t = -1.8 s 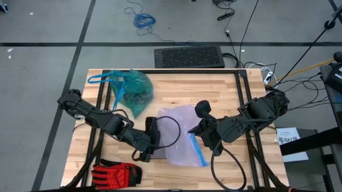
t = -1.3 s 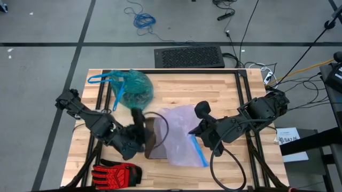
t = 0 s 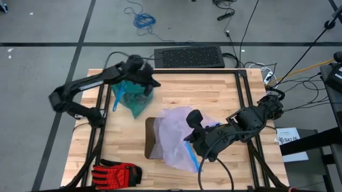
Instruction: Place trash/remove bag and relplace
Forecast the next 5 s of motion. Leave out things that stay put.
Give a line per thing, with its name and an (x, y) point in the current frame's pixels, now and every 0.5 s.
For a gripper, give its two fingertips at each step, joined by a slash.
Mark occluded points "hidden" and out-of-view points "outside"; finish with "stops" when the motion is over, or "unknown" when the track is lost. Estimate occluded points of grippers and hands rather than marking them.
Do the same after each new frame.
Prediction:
robot's left gripper: (159, 85)/(159, 85) (173, 103)/(173, 103) (167, 114)/(167, 114) (156, 121)/(156, 121) (165, 130)/(165, 130) (165, 125)/(165, 125) (163, 133)/(163, 133) (168, 132)/(167, 135) (171, 135)/(171, 135) (170, 133)/(169, 134) (169, 130)/(166, 138)
robot's right gripper: (185, 139)/(185, 139) (184, 139)/(184, 139) (184, 139)/(184, 139) (184, 140)/(184, 140) (184, 141)/(184, 141) (183, 138)/(183, 138) (182, 139)/(182, 139) (180, 139)/(180, 139) (174, 139)/(174, 139) stops

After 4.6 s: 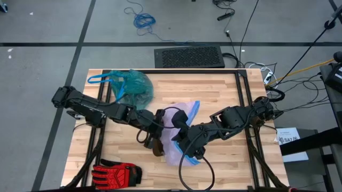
purple trash bag with blue drawstring: (181, 133) (178, 135) (177, 135) (176, 135) (176, 136) (175, 137) (175, 137) (175, 138) stops
robot's left gripper: (170, 133)/(169, 135) (168, 129)/(165, 137) (162, 123)/(159, 131) (158, 121)/(156, 130) (172, 131)/(170, 135) (170, 140)/(170, 140) (171, 139)/(171, 139) (168, 136)/(167, 140) (162, 119)/(161, 127) (158, 96)/(158, 98) (166, 105)/(166, 105)

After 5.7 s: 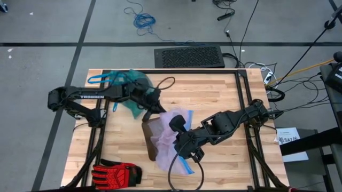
purple trash bag with blue drawstring: (173, 140) (171, 140) (170, 141) (169, 141) (168, 137) (170, 131) (170, 127) (170, 129) (171, 130) (170, 131) (169, 132)
brown trash bin: (166, 137) (166, 141) (166, 143) (166, 143) (166, 139) (169, 131) (170, 129) (168, 130) (169, 131) (166, 132) (164, 132)
robot's left gripper: (166, 112)/(166, 112) (164, 122)/(164, 122) (160, 131)/(160, 131) (153, 123)/(153, 123) (152, 121)/(152, 121) (154, 124)/(154, 124) (155, 127)/(155, 127) (153, 126)/(153, 126) stops
robot's right gripper: (173, 142)/(173, 142) (172, 139)/(172, 139) (164, 134)/(164, 134) (159, 142)/(159, 142) (161, 141)/(161, 141) (170, 134)/(170, 134) (161, 130)/(161, 130) (157, 137)/(157, 137) (164, 135)/(164, 135) (159, 136)/(158, 135) (159, 139)/(157, 132)

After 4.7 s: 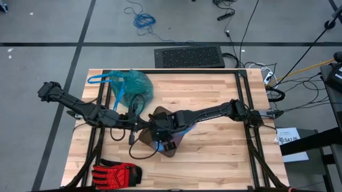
purple trash bag with blue drawstring: (169, 132) (169, 132) (168, 134) (168, 134) (167, 134) (166, 133) (165, 132) (165, 131) (166, 129) (166, 126) (166, 122)
brown trash bin: (164, 132) (164, 132) (164, 132) (165, 132) (165, 132) (165, 132) (165, 132) (165, 132) (165, 132) (164, 127) (164, 121)
robot's left gripper: (152, 125)/(152, 125) (152, 125)/(152, 125) (152, 125)/(152, 125) (152, 122)/(152, 122) (147, 119)/(147, 119) (148, 117)/(148, 118) (151, 111)/(151, 120) (154, 108)/(155, 115) (155, 113)/(155, 113) stops
robot's right gripper: (159, 137)/(158, 134) (157, 139)/(155, 131) (164, 130)/(162, 122) (167, 122)/(166, 121) (165, 123)/(165, 123) (158, 117)/(158, 117) (153, 113)/(153, 113) (153, 115)/(153, 115) (166, 130)/(165, 127) (164, 138)/(161, 131) (162, 123)/(162, 122)

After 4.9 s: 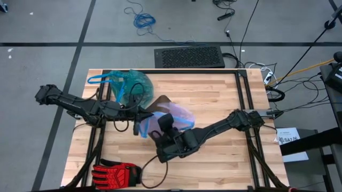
purple trash bag with blue drawstring: (166, 122) (164, 119) (164, 118) (166, 111) (165, 109) (161, 111) (158, 113) (158, 113) (159, 112) (160, 112) (162, 110)
brown trash bin: (164, 121) (164, 121) (164, 120) (160, 112) stops
robot's left gripper: (155, 113)/(155, 113) (152, 109)/(152, 109) (152, 108)/(152, 108) (152, 108)/(152, 108) (152, 108)/(152, 108) (151, 98)/(151, 98) (147, 94)/(147, 94) (147, 94)/(147, 94) (147, 94)/(148, 96) (147, 95)/(147, 96) (145, 94)/(145, 94)
robot's right gripper: (162, 124)/(161, 121) (164, 122)/(164, 122) (164, 129)/(163, 120) (167, 114)/(167, 114) (179, 107)/(179, 107) (165, 131)/(165, 131) (168, 143)/(168, 143) (169, 147)/(168, 139) (175, 113)/(178, 101) (176, 97)/(176, 96) (175, 91)/(175, 91)

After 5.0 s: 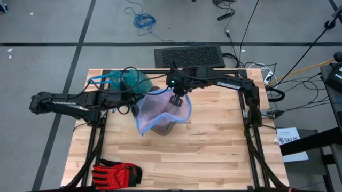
purple trash bag with blue drawstring: (162, 110) (159, 110) (164, 115) (163, 111) (164, 114) (165, 118) (165, 119) (165, 119) (165, 119) (164, 119) (167, 120)
brown trash bin: (160, 111) (158, 111) (161, 117) (161, 118) (162, 119) (163, 123) stops
robot's left gripper: (145, 94)/(145, 94) (141, 94)/(141, 94) (144, 102)/(144, 102) (144, 97)/(144, 97) (144, 102)/(144, 102) (145, 104)/(146, 108) (141, 97)/(142, 104) (138, 122)/(134, 129) (143, 136)/(139, 142) (139, 136)/(139, 137) (144, 137)/(144, 137)
robot's right gripper: (175, 91)/(175, 91) (174, 93)/(174, 93) (178, 96)/(178, 96) (174, 91)/(174, 91) (178, 96)/(178, 96) (179, 102)/(179, 102) stops

